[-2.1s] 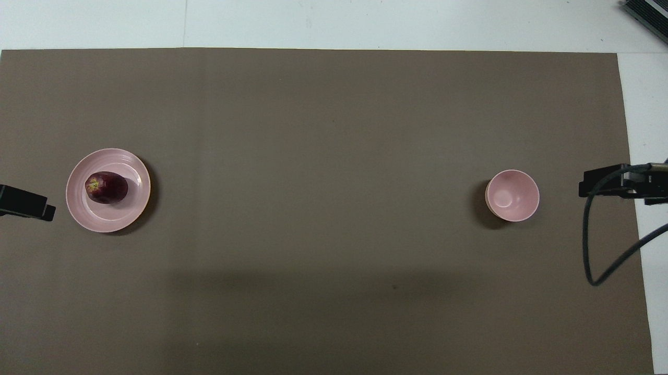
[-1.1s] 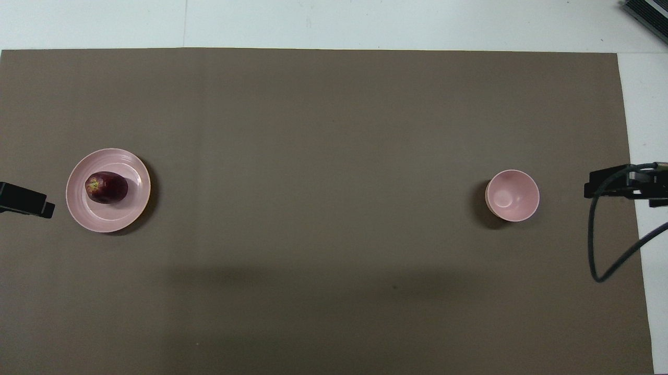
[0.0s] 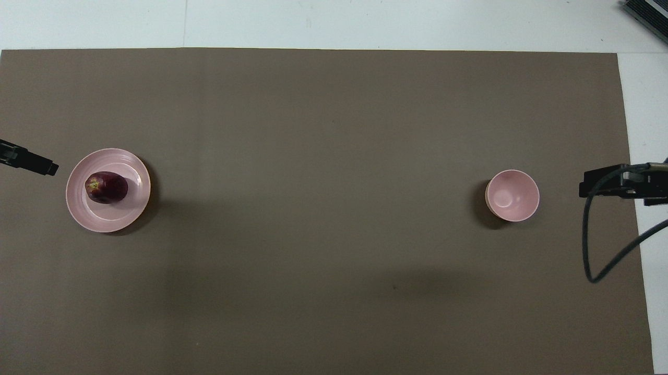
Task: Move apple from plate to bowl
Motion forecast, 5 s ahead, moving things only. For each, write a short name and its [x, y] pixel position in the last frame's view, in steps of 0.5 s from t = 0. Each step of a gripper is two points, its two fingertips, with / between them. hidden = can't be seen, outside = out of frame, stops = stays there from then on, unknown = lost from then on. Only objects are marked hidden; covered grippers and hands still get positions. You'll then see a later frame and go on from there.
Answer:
dark red apple: [106, 187] [106, 187] [106, 187] [106, 187] [106, 187] [108, 189] [110, 191] [114, 192] [153, 190] [214, 190] [280, 198]
robot's left gripper: [51, 169]/[8, 154] [87, 177]/[51, 161] [105, 185]/[71, 169] [116, 190]/[83, 175] [113, 182]/[79, 167] [125, 191]/[93, 177] [128, 195]/[102, 183] [126, 197]/[100, 189] [173, 184]/[146, 191] [232, 180]/[209, 195] [298, 183]/[280, 209]
robot's right gripper: [646, 199]/[585, 190] [639, 204]/[579, 197] [639, 206]/[578, 198] [638, 206]/[578, 198] [638, 206]/[578, 199] [628, 207]/[570, 199] [627, 207]/[570, 199] [626, 208]/[569, 199] [592, 204]/[540, 188] [522, 210]/[482, 178] [455, 220]/[429, 174]

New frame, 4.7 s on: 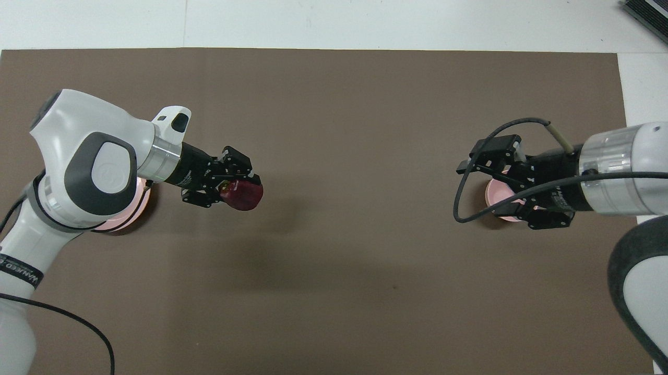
dark red apple: [241, 193] [313, 203] [343, 196] [356, 188] [371, 193] [376, 196] [376, 193] [376, 192] [377, 193] [387, 205] [418, 221]
robot's left gripper: [260, 181]/[239, 200] [327, 187]/[312, 218] [364, 182]/[353, 220] [370, 167]/[362, 207] [387, 174]/[379, 216] [391, 177]/[383, 219] [390, 171]/[383, 213] [389, 171]/[383, 213] [390, 167]/[382, 214] [384, 165]/[372, 218] [334, 161]/[317, 206]
robot's right gripper: [493, 208]/[459, 168] [435, 222]/[417, 173] [416, 215]/[395, 170] [404, 211]/[387, 168] [384, 211]/[367, 169] [385, 211]/[369, 169] [384, 214]/[370, 168] [382, 211]/[370, 172] [382, 212]/[370, 173] [391, 218]/[377, 181] [426, 237]/[403, 207]

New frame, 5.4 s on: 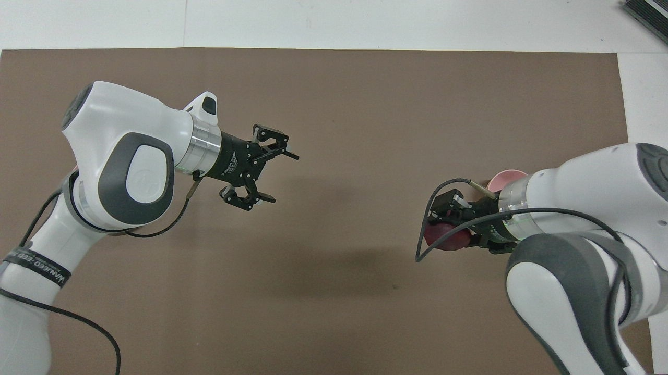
dark red apple: [448, 232] [514, 224] hidden hidden hidden hidden hidden [512, 200] stops
robot's left gripper: [294, 158]/[273, 197] [242, 155]/[210, 181] [185, 146]/[144, 160] [110, 170]/[57, 171] [63, 184]/[0, 182] [61, 184]/outside [61, 184]/outside [61, 184]/outside [61, 184]/outside [60, 185]/outside [70, 182]/[8, 179]
robot's right gripper: [464, 241]/[432, 219] [537, 229]/[496, 217] [575, 216]/[531, 214] [558, 196]/[518, 192] [543, 187]/[505, 184] [539, 189]/[504, 186] [538, 193]/[501, 189] [541, 190]/[498, 187] [552, 176]/[505, 170] [584, 171]/[530, 163] [633, 208]/[568, 202]

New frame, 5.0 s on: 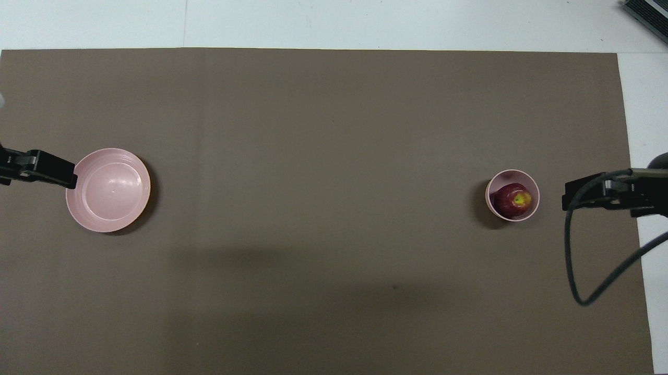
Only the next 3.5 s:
robot's right gripper: [633, 210]/[568, 203] [657, 205]/[596, 201] [658, 203]/[596, 199] [658, 200]/[596, 196] stops

